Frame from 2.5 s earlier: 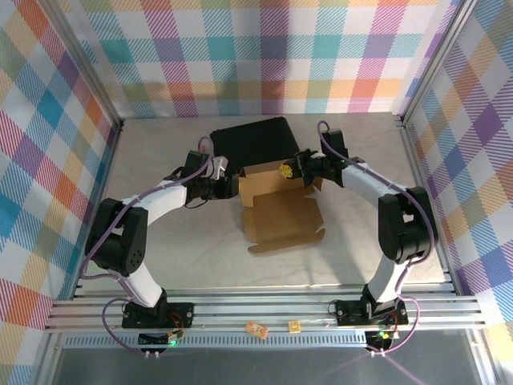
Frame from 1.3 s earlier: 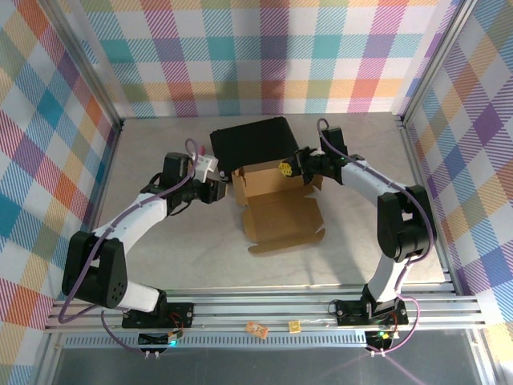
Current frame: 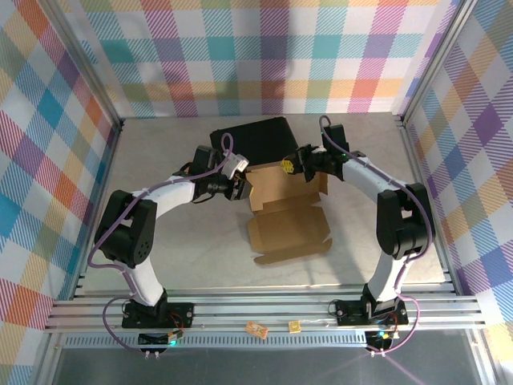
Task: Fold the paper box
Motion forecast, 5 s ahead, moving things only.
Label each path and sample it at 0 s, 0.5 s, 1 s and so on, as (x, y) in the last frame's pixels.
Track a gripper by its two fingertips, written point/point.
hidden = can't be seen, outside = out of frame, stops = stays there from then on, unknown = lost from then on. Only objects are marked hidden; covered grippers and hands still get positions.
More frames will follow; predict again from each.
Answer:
brown cardboard box: (288, 211) (287, 221) (286, 227) (284, 227) (281, 230) (279, 232) (281, 220) (285, 197) (286, 188) (285, 188) (286, 194)
robot's left gripper: (247, 185)/(253, 190) (245, 187)/(252, 191) (237, 188)/(247, 192) (227, 184)/(239, 185) (238, 195)/(252, 194) (235, 210)/(235, 210) (234, 182)/(234, 182) (239, 177)/(240, 177) stops
robot's right gripper: (281, 166)/(281, 166) (281, 168)/(281, 168) (277, 160)/(277, 160) (281, 162)/(283, 167) (289, 175)/(294, 184) (290, 178)/(294, 186) (293, 165)/(298, 184) (275, 123)/(278, 145) (276, 131)/(278, 143) (279, 137)/(280, 144) (282, 146)/(282, 146)

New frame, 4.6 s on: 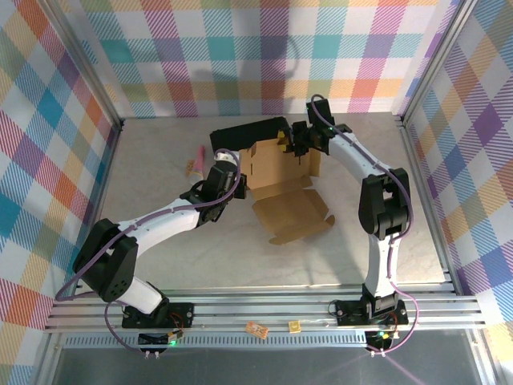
brown cardboard box: (285, 188) (287, 196) (289, 200) (288, 193) (290, 197) (291, 197) (292, 197) (293, 197) (293, 195) (293, 192) (292, 190)
robot's left gripper: (239, 176)/(240, 176) (232, 177)/(245, 178) (214, 189)/(228, 188) (224, 193)/(234, 193) (232, 212)/(243, 215) (240, 204)/(250, 206) (251, 201)/(260, 204) (256, 202)/(265, 204) (253, 200)/(262, 201) (255, 195)/(258, 195) (255, 186)/(255, 186)
robot's right gripper: (280, 138)/(281, 145) (282, 148)/(282, 148) (283, 156)/(283, 156) (279, 156)/(279, 156) (276, 158)/(276, 158) (275, 160)/(275, 160) (275, 160)/(275, 160) (275, 159)/(275, 159) (276, 158)/(276, 158) (280, 155)/(280, 156) (286, 154)/(286, 154)

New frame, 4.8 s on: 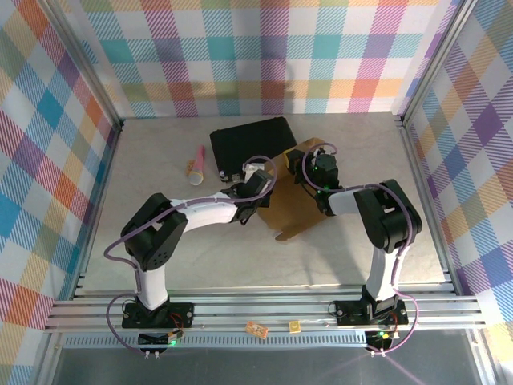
brown cardboard box: (293, 190) (292, 191) (291, 191) (290, 190) (289, 190) (285, 192) (275, 194) (275, 188) (276, 184) stops
robot's left gripper: (256, 189)/(257, 189) (253, 186)/(255, 186) (252, 182)/(253, 182) (251, 178)/(254, 178) (251, 175)/(252, 175) (247, 175)/(248, 175) (238, 175)/(239, 175) (248, 166)/(249, 166) (246, 171)/(247, 171) (242, 173)/(243, 173) (236, 167)/(238, 167)
robot's right gripper: (284, 153)/(284, 153) (286, 154)/(286, 155) (285, 154)/(285, 154) (286, 153)/(286, 153) (287, 153)/(287, 153) (287, 155)/(287, 164) (319, 138)/(323, 157) (353, 130)/(359, 150) (350, 136)/(355, 155) (309, 116)/(314, 129) (298, 124)/(305, 136)

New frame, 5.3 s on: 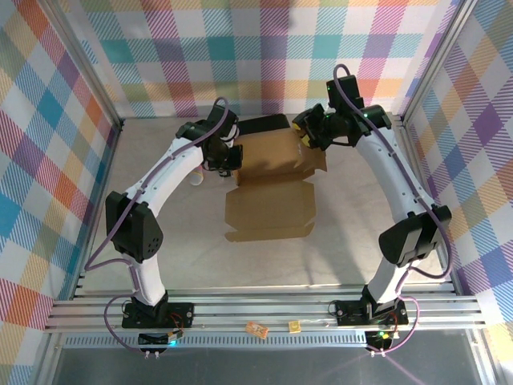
robot's right gripper: (294, 127)/(300, 137) (292, 129)/(294, 133) (299, 126)/(306, 138) (315, 171)/(316, 172) (314, 169)/(317, 173) (307, 169)/(309, 172) (296, 166)/(302, 172) (292, 162)/(301, 169) (319, 129)/(332, 133) (311, 141)/(319, 141) (312, 140)/(313, 140)

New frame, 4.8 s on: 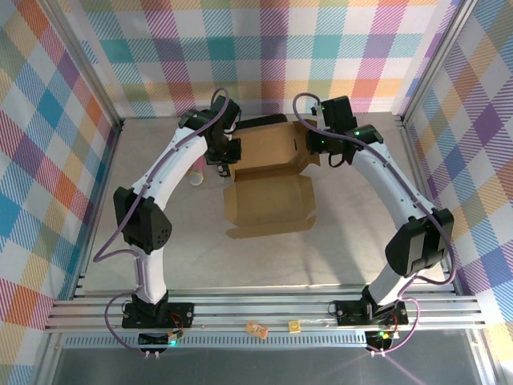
robot's left gripper: (230, 161)/(232, 161) (231, 159)/(233, 159) (230, 159)/(231, 159) (239, 162)/(241, 162) (243, 161)/(244, 161) (243, 161)/(244, 161) (243, 165)/(244, 165) (242, 168)/(243, 168) (242, 167)/(243, 167) (239, 168)/(240, 168) (238, 170)/(239, 170)
robot's right gripper: (311, 140)/(316, 140) (312, 137)/(312, 137) (303, 127)/(321, 127) (329, 117)/(332, 122) (314, 135)/(313, 139) (306, 141)/(307, 144) (298, 144)/(302, 146) (294, 152)/(302, 151) (293, 150)/(301, 149) (299, 147)/(300, 146) (298, 146)/(299, 146)

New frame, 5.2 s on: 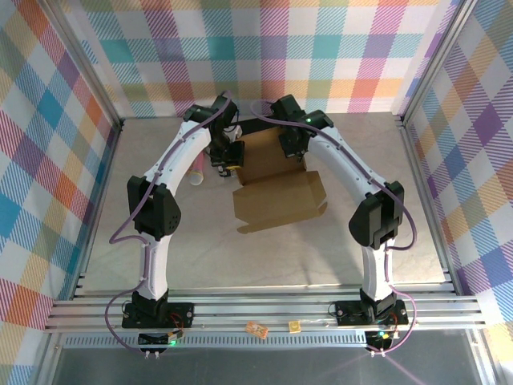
brown cardboard box: (277, 178) (270, 185) (263, 192) (265, 194) (266, 195) (264, 195) (263, 195) (264, 196) (271, 198) (282, 198) (293, 198)
robot's left gripper: (239, 168)/(240, 168) (236, 168)/(237, 167) (231, 175)/(232, 175) (228, 180)/(237, 179) (229, 174)/(241, 172) (227, 176)/(235, 176) (231, 177)/(232, 177) (228, 177)/(233, 177) (227, 171)/(241, 168) (211, 159)/(224, 152) (213, 162)/(231, 152)
robot's right gripper: (300, 144)/(300, 144) (299, 146)/(300, 146) (296, 162)/(297, 162) (297, 166)/(298, 166) (298, 168)/(299, 168) (296, 168)/(297, 168) (295, 169)/(296, 169) (295, 170)/(296, 170) (303, 182)/(303, 181) (331, 191)/(331, 191) (334, 219)/(335, 219)

